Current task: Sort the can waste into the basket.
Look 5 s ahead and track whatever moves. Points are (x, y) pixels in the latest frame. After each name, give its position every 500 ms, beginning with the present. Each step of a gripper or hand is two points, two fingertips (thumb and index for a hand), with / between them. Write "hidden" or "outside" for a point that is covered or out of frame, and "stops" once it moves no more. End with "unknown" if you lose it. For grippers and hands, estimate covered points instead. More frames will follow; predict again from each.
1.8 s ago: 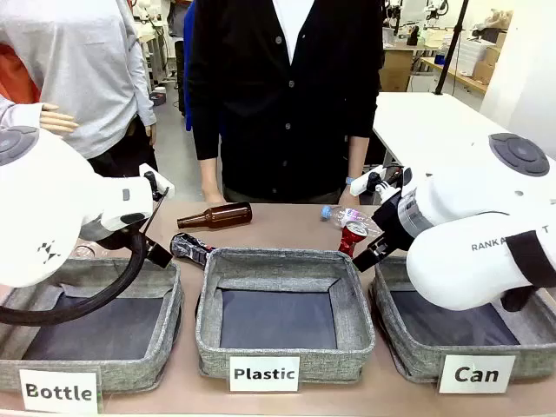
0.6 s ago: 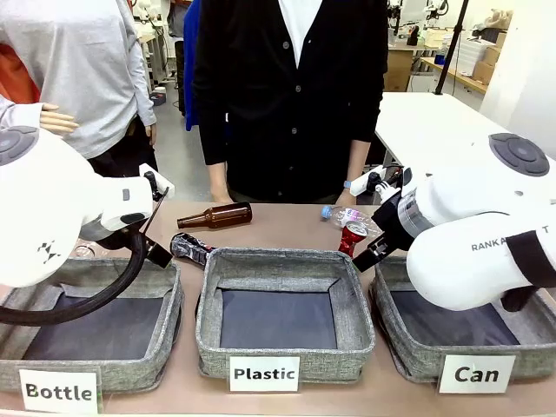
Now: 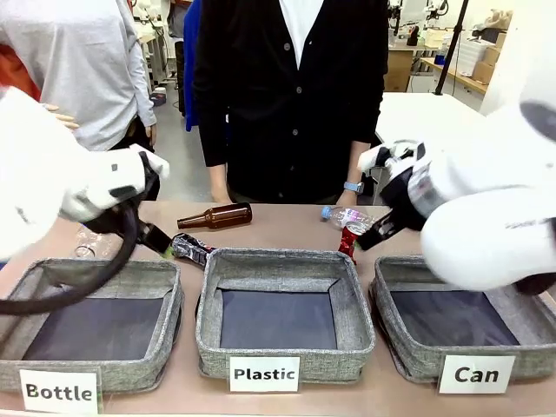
brown glass bottle: hidden hidden (434, 222) (434, 222) (434, 222) (407, 187) (363, 163) (304, 154) (257, 184) (165, 252) (123, 301)
hand on the left: (231, 207)/(222, 217) (230, 207)/(222, 217) (230, 207)/(221, 217) (229, 207)/(221, 217) (229, 207)/(221, 217) (229, 207)/(221, 217) (242, 195)/(236, 204) (283, 159)/(279, 177) (270, 170)/(251, 200) (185, 236)/(148, 253) (140, 279)/(104, 294)
hand on the right: (336, 208)/(343, 219) (335, 208)/(343, 219) (335, 208)/(342, 219) (374, 211)/(393, 216) (423, 216)/(457, 212) (410, 179)/(406, 192) (374, 152)/(350, 175) (318, 145)/(300, 166) (314, 167)/(314, 177) (330, 195)/(337, 202) (341, 204)/(348, 215)
robot's left gripper: (168, 255)/(136, 238) (82, 203)/(51, 207) outside outside outside (55, 193)/(34, 218) (148, 207)/(116, 216) (150, 207)/(119, 216) (174, 203)/(146, 211) (18, 186)/(29, 197) outside
robot's right gripper: (388, 228)/(357, 248) (435, 206)/(413, 195) outside outside outside stops

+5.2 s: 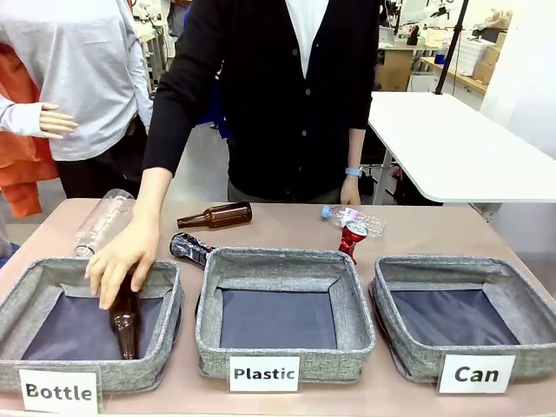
small plastic bottle with blue cap: (354, 220) (354, 220) (354, 220) (354, 220) (354, 220) (354, 220) (354, 220) (351, 216) (333, 194) (321, 198) (317, 262)
hand on the left: (135, 289)/(105, 307) (222, 187)/(213, 192) (236, 206)/(228, 216) (217, 206)/(208, 215) (214, 206)/(204, 215) (221, 205)/(211, 215) (230, 204)/(222, 215) (238, 204)/(230, 216) (239, 205)/(231, 216) (237, 205)/(228, 216) (231, 203)/(222, 215)
hand on the right: (341, 204)/(348, 215) (351, 208)/(357, 219) (341, 207)/(348, 218) (322, 205)/(329, 216) (323, 205)/(330, 216) (327, 197)/(336, 212) (331, 188)/(344, 208) (333, 204)/(342, 218) (345, 190)/(322, 204) (347, 202)/(307, 213) (354, 243)/(321, 261)
robot's left gripper: outside outside (160, 187)/(136, 176) (199, 219)/(177, 199) (201, 220)/(178, 199) (208, 211)/(204, 182) (186, 235)/(207, 205) (182, 253)/(208, 228) (193, 266)/(213, 250) (195, 265)/(207, 257) (195, 259)/(204, 252)

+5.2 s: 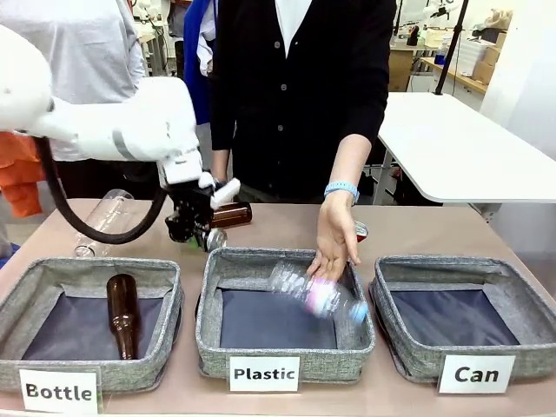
small plastic bottle with blue cap: (316, 294) (301, 325) (306, 321) (305, 320) (302, 321) stops
large clear plastic bottle: (104, 224) (104, 224) (104, 224) (104, 224) (104, 224) (104, 224) (104, 224) (104, 224) (160, 198) (216, 176) (263, 178)
crushed black can: (198, 235) (142, 169) (16, 180) (22, 179) (239, 170) (424, 175) (480, 235) (479, 242) (460, 280) (446, 310) (446, 310)
hand on the left: (228, 202)/(219, 214) (227, 203)/(218, 214) (219, 204)/(210, 215) (212, 204)/(202, 215) (213, 204)/(204, 215) (214, 204)/(205, 215) outside (129, 237)/(100, 230) (182, 205)/(158, 211) (236, 179)/(219, 195) (283, 183)/(279, 195)
hand on the right: (357, 262)/(330, 284) (341, 193)/(296, 205) (322, 203)/(329, 213) (320, 206)/(328, 216) (322, 206)/(329, 216) (323, 206)/(330, 216) outside outside outside (345, 207)/(351, 217) (343, 207)/(350, 217)
robot's left gripper: (195, 249)/(205, 241) (145, 186)/(152, 175) (22, 198)/(30, 188) (32, 197)/(40, 187) (201, 157)/(205, 149) (459, 198)/(448, 188) (491, 254)/(482, 240) (488, 259)/(479, 246) (484, 274)/(465, 241) (488, 261)/(466, 231) (468, 214)/(447, 188)

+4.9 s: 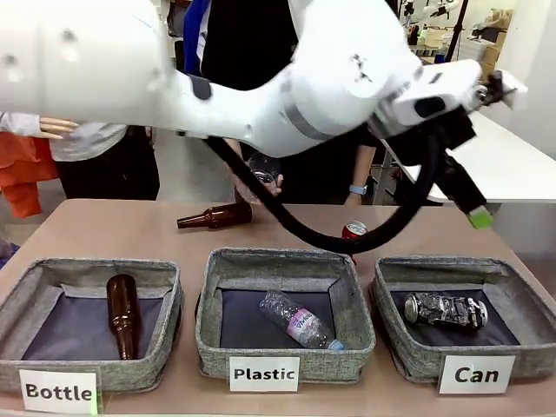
small plastic bottle with blue cap: (300, 322) (300, 322) (314, 319) (324, 316) stops
large clear plastic bottle: (261, 174) (267, 197) (275, 286) (285, 328) stops
hand on the left: (281, 178)/(278, 192) (290, 201)/(285, 209) (264, 237)/(285, 236) (244, 229)/(267, 229) (246, 191)/(239, 201) (216, 203)/(207, 213) (212, 204)/(202, 215) (211, 206)/(202, 216) (217, 213)/(207, 221) (223, 220)/(212, 227) (226, 222)/(217, 227)
hand on the right: (343, 207)/(350, 217) (342, 207)/(349, 217) (343, 207)/(350, 217) (338, 207)/(345, 217) (331, 207)/(338, 217) (318, 206)/(326, 216) (319, 205)/(327, 216) (317, 206)/(325, 217) (321, 207)/(329, 217) (326, 207)/(333, 218) (329, 208)/(336, 219)
robot's left gripper: (482, 222)/(459, 195) (465, 212)/(448, 181) (538, 254)/(522, 212) (519, 245)/(507, 205) (417, 197)/(404, 173) (221, 147)/(209, 146) (109, 174)/(104, 197) (83, 206)/(91, 234) (80, 201)/(87, 230) stops
robot's right gripper: outside outside outside outside outside (534, 218)/(535, 192) (442, 249)/(442, 215) (452, 226)/(456, 187) (441, 237)/(445, 200) (443, 236)/(448, 199) (443, 209)/(440, 209)

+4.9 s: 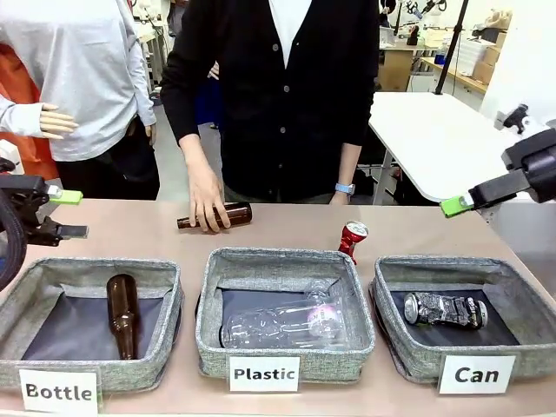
brown glass bottle: (219, 216) (218, 209) (217, 201) (154, 247) (110, 290) (90, 323) (87, 329) stops
hand on the left: (228, 226)/(216, 231) (218, 209)/(222, 210) (209, 192)/(227, 189) (167, 233)/(143, 245) (137, 259)/(97, 278) (119, 266)/(91, 282) (202, 211)/(192, 218) (214, 205)/(204, 214) (207, 205)/(198, 215) (203, 206)/(195, 217) (207, 207)/(199, 217)
hand on the right: (329, 208)/(336, 219) (330, 208)/(337, 219) (330, 208)/(337, 219) (331, 208)/(338, 219) (332, 207)/(339, 218) (332, 206)/(339, 217) (326, 207)/(333, 218) (316, 206)/(323, 217) (315, 207)/(323, 218) (318, 207)/(326, 218) (322, 206)/(329, 217)
robot's left gripper: (80, 201)/(88, 230) (80, 201)/(87, 230) (80, 201)/(87, 230) (77, 202)/(84, 231) outside outside outside (79, 227)/(85, 238) (104, 226)/(107, 238) (97, 225)/(100, 237) (97, 225)/(100, 237)
robot's right gripper: (443, 216)/(442, 207) (445, 199)/(435, 206) (434, 213)/(437, 224) (414, 221)/(438, 242) (385, 220)/(405, 240) (364, 215)/(381, 234) (350, 220)/(366, 239) (346, 227)/(363, 246) (345, 233)/(364, 251) (337, 239)/(358, 257) (337, 241)/(360, 258)

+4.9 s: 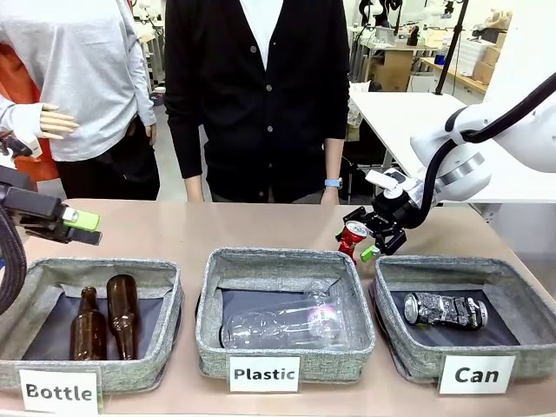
crushed black can: (446, 310) (446, 310) (446, 310) (446, 310) (446, 310) (446, 310) (446, 311) (450, 316) (453, 321) stops
crushed red can: (350, 244) (351, 246) (351, 248) (357, 240) (386, 206) (433, 232) (438, 261) (428, 279) (418, 297) (430, 301) (432, 301)
hand on the left: (205, 207)/(197, 217) (217, 206)/(208, 217) (228, 206)/(220, 216) (240, 205)/(232, 216) (255, 206)/(246, 216) (262, 206)/(253, 216) (257, 206)/(247, 216) (251, 205)/(242, 216) (245, 205)/(236, 215) stops
hand on the right: (321, 206)/(328, 217) (329, 206)/(336, 217) (337, 207)/(344, 218) (347, 207)/(354, 218) (366, 209)/(373, 220) (372, 211)/(379, 222) (368, 213)/(375, 223) (361, 211)/(367, 222) (354, 209)/(360, 221) stops
robot's right gripper: (337, 241)/(360, 258) (339, 250)/(348, 256) (345, 253)/(345, 253) (343, 248)/(350, 252) (375, 196)/(382, 203) (422, 234)/(428, 242) (432, 260)/(434, 268) (430, 249)/(440, 275) (429, 251)/(438, 274) (419, 241)/(427, 262) (404, 195)/(415, 179)

